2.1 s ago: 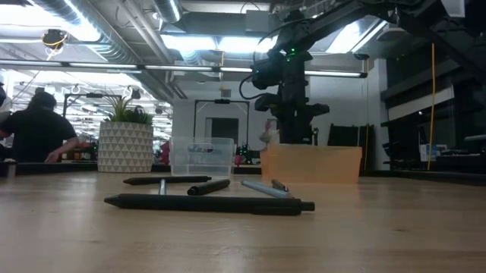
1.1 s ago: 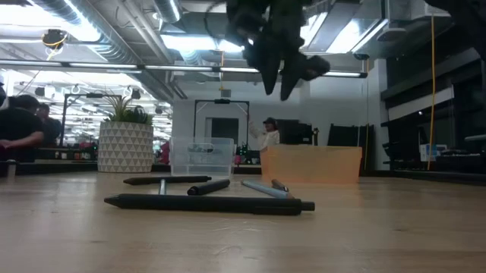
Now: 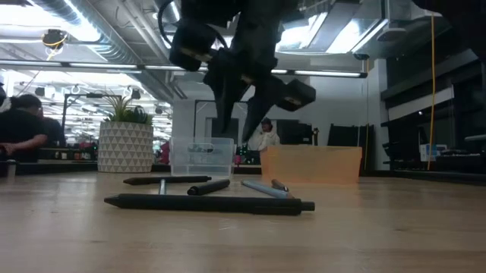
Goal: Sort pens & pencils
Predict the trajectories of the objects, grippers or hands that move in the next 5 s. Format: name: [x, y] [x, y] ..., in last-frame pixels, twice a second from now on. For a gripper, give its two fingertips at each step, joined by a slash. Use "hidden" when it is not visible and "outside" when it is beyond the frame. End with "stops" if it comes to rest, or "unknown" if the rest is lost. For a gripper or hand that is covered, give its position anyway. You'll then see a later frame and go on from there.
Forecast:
light blue pencil with red tip: [267, 190] [267, 190] [267, 190] [267, 190] [267, 190] [267, 190] [266, 190] [264, 190] [256, 190] stops
robot's right gripper: [222, 133]/[242, 141] [235, 142]/[255, 147] [241, 157]/[260, 160] [240, 163]/[258, 166] [243, 179]/[261, 181] [244, 186]/[262, 187] [247, 186]/[256, 187] [247, 186]/[256, 187] [240, 185]/[249, 187] [241, 192]/[250, 194] [243, 194]/[249, 194]

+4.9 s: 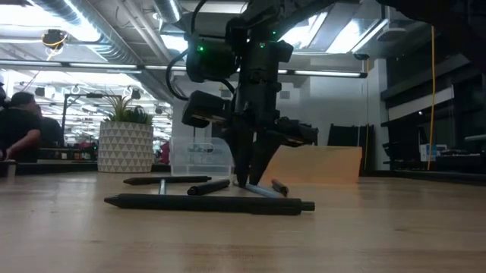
light blue pencil with red tip: [258, 190] [263, 190] [263, 190] [269, 191] [268, 191] [268, 190] [271, 190] [275, 190] [275, 190] [275, 171] [283, 136]
robot's right gripper: [241, 193]/[250, 195] [244, 194]/[247, 194] [246, 190]/[248, 190] [250, 186]/[250, 186] [245, 185]/[252, 186] [244, 185]/[255, 187] [248, 189]/[259, 190] [253, 190]/[257, 190] [253, 190]/[257, 190] [252, 171]/[255, 171] [263, 136]/[266, 137]

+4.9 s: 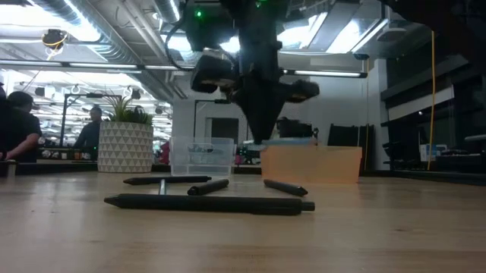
light blue pencil with red tip: [282, 142] [290, 112] [289, 113] [286, 116] [293, 106] [303, 118] [309, 129] hidden hidden hidden hidden
robot's right gripper: [259, 145]/[262, 145] [270, 115]/[273, 115] [269, 117]/[272, 117] [269, 121]/[272, 121] [283, 107]/[285, 107] [292, 113]/[294, 114] [307, 133]/[309, 133] [300, 136]/[302, 136] [295, 142]/[298, 142] [291, 146]/[294, 146] [290, 146]/[295, 147]

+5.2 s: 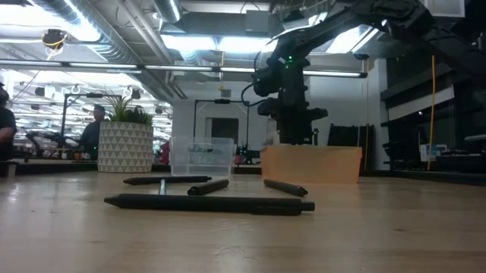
robot's left gripper: outside outside outside outside outside [78, 7]/outside [128, 26]/[120, 17] [125, 109]/[110, 107] [154, 125]/[139, 125] [159, 153]/[143, 154] [179, 164]/[164, 165]
robot's right gripper: [292, 145]/[298, 145] [281, 101]/[287, 103] [282, 76]/[290, 80] [230, 51]/[241, 59] [237, 83]/[246, 87] [269, 94]/[276, 95] [285, 58]/[290, 61] [277, 41]/[281, 45] [280, 47]/[285, 51] [267, 34]/[270, 39] [267, 34]/[270, 39]

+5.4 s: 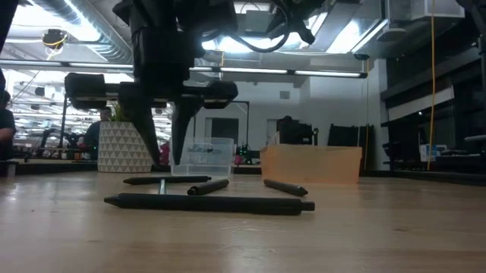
pale green pencil: [163, 188] [159, 188] [155, 189] [152, 189] [153, 188] [153, 188] [153, 189] [154, 163] [156, 137] [169, 121] [203, 112]
robot's left gripper: [175, 165]/[160, 166] [176, 177]/[161, 178] [173, 177]/[157, 179] [163, 190]/[147, 191] [166, 189]/[152, 191] [160, 190]/[157, 190] [150, 189]/[147, 190] [142, 177]/[139, 177] [157, 140]/[154, 140] [162, 124]/[159, 124] [203, 111]/[202, 111]

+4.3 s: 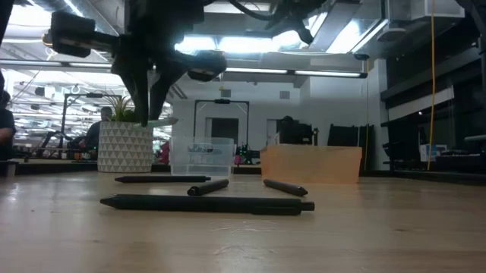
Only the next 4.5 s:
pale green pencil: [155, 124] [189, 118] [225, 105] [254, 95] [271, 81] [280, 63] [289, 46] [286, 39] [278, 42] [270, 42]
robot's left gripper: [153, 126]/[150, 126] [185, 119]/[183, 119] [221, 108]/[219, 108] [255, 99]/[254, 99] [280, 79]/[280, 79] [289, 63]/[289, 63] [294, 40]/[295, 40] [287, 35]/[288, 34] [279, 40]/[279, 39] [271, 44]/[271, 44]
robot's right gripper: [265, 31]/[268, 36] [271, 35]/[274, 40] [281, 43]/[284, 48] [289, 49]/[292, 53] [298, 56]/[301, 60] [307, 61]/[311, 64] [308, 62]/[312, 65] [308, 62]/[312, 65] [301, 57]/[304, 59] [294, 52]/[296, 54]

